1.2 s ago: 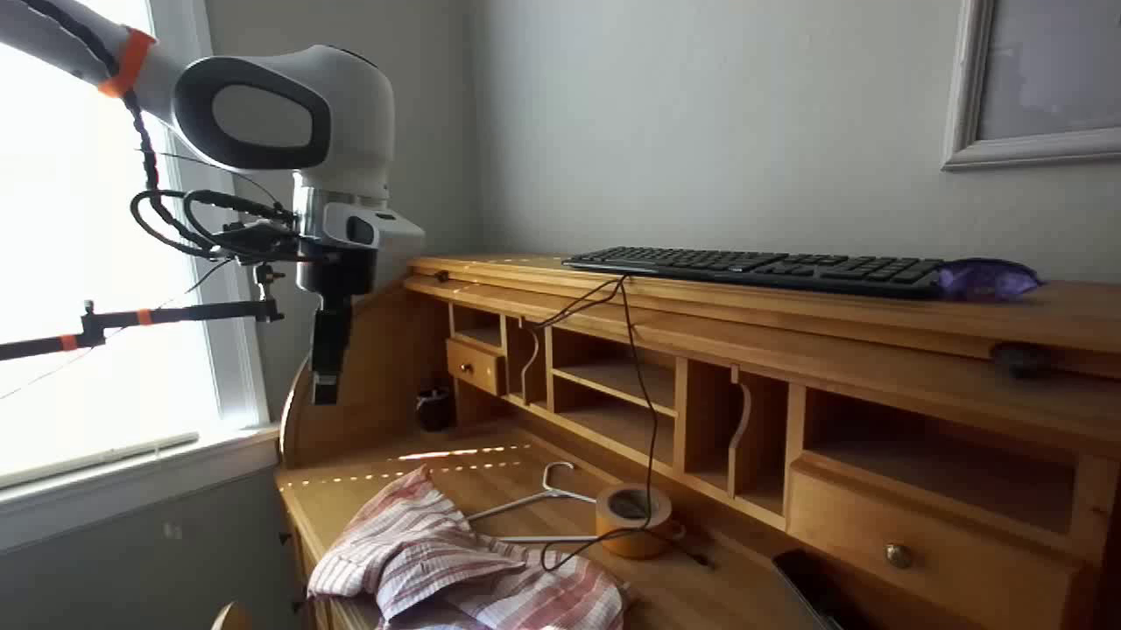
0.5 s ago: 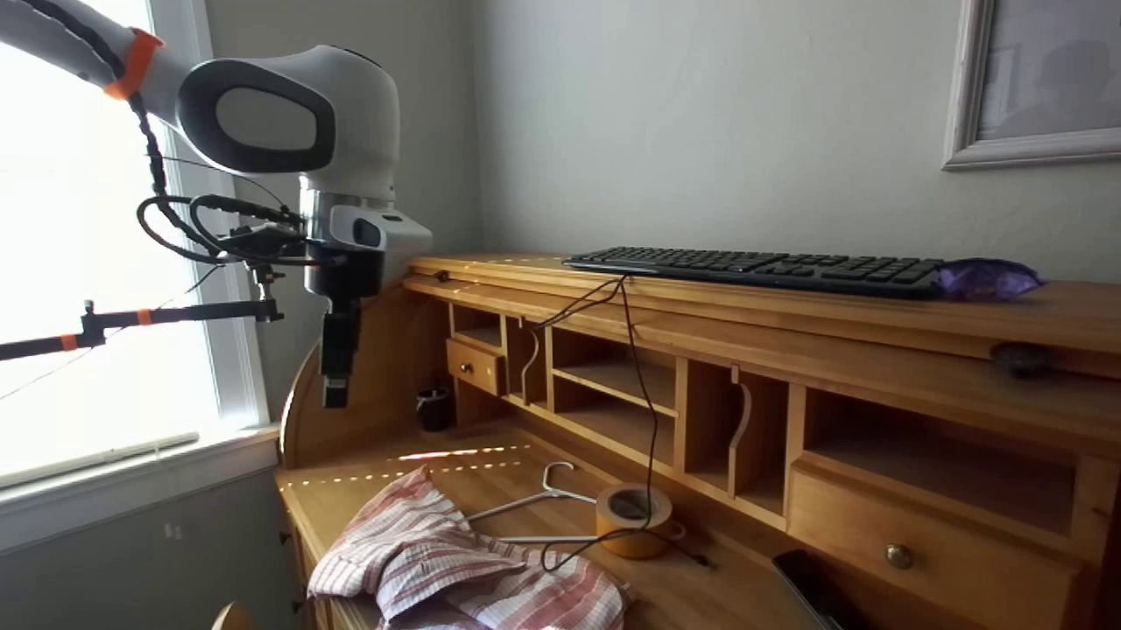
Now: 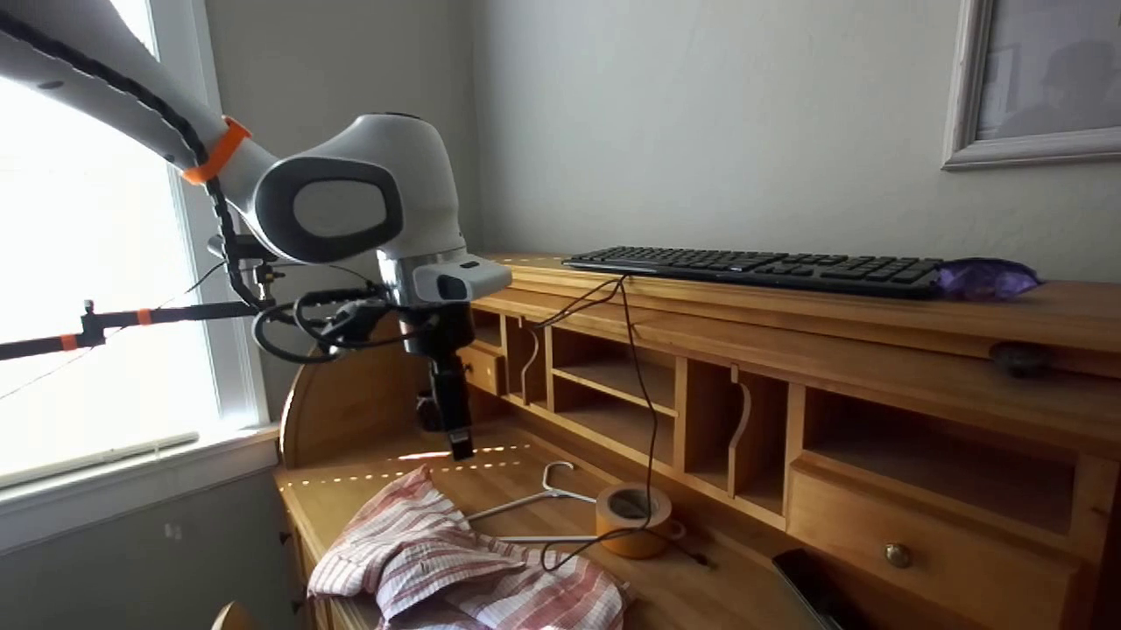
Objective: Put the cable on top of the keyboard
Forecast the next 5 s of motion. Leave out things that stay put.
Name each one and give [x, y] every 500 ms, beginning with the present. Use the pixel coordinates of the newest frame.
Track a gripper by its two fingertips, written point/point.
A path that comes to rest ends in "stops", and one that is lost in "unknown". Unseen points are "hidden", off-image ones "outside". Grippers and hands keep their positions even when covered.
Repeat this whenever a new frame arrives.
black keyboard cable: [627, 420] [627, 420] [627, 420] [627, 420] [627, 420] [627, 420] [627, 420] [623, 414] [615, 403] [575, 398] [536, 394]
gripper: [467, 457]/[460, 424] [515, 474]/[502, 441] [553, 475]/[537, 443] [605, 525]/[587, 492] [626, 523]/[609, 495] [620, 537]/[608, 511] [618, 548]/[612, 530] [618, 518]/[618, 517] [603, 484]/[603, 482] [553, 451]/[552, 450] [480, 411]/[478, 410]

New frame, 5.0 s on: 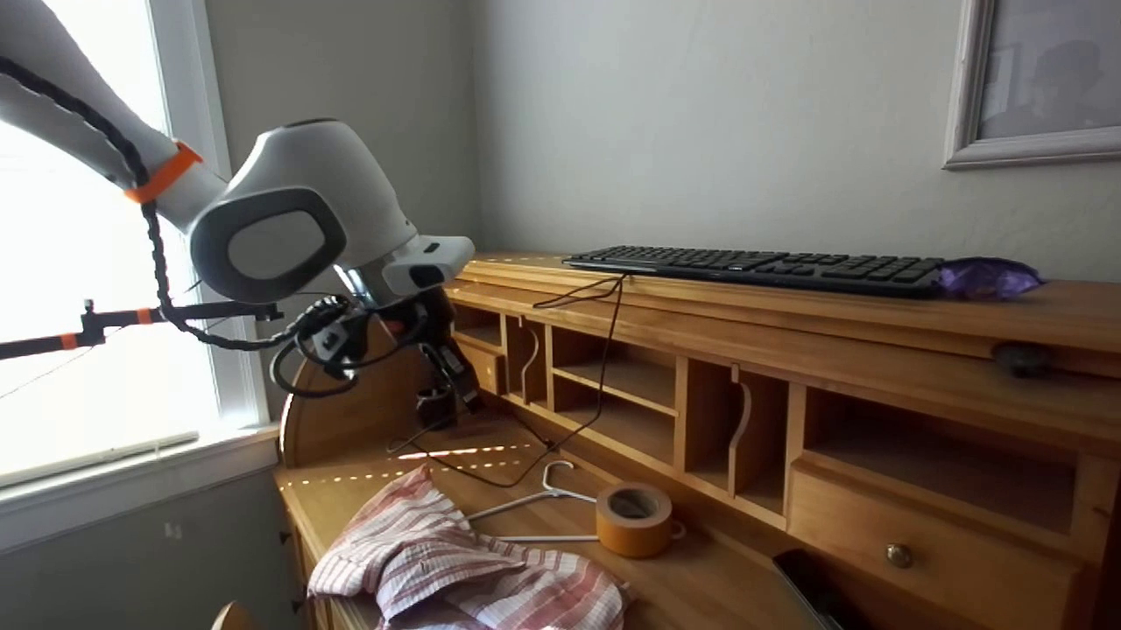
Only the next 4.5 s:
black keyboard cable: [536, 394] [519, 345] [531, 280] [571, 240] [595, 244] [604, 266] [613, 283] [600, 289] stops
gripper: [480, 411]/[478, 410] [478, 296]/[476, 294] [524, 161]/[522, 159] [587, 95]/[586, 93] [626, 77]/[624, 75] [684, 152]/[682, 151] [728, 212]/[727, 210] [726, 211]/[712, 194] [692, 179]/[663, 159] [634, 151]/[594, 138]

